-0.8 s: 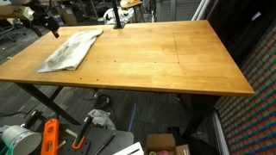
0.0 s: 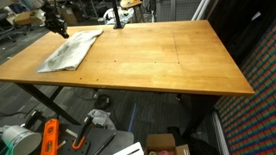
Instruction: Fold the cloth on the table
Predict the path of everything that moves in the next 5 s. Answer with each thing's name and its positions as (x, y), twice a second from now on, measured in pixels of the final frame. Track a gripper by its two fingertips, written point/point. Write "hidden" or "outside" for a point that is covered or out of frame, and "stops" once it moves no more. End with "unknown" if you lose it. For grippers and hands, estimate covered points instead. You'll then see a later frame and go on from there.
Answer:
gripper: (68, 37)/(66, 37) (78, 39)/(76, 40) (85, 41)/(83, 41) (88, 42)/(87, 42) (93, 41)/(91, 42) (93, 41)/(91, 42) (94, 39)/(87, 39) (92, 26)/(80, 24) (96, 22)/(85, 22) stops

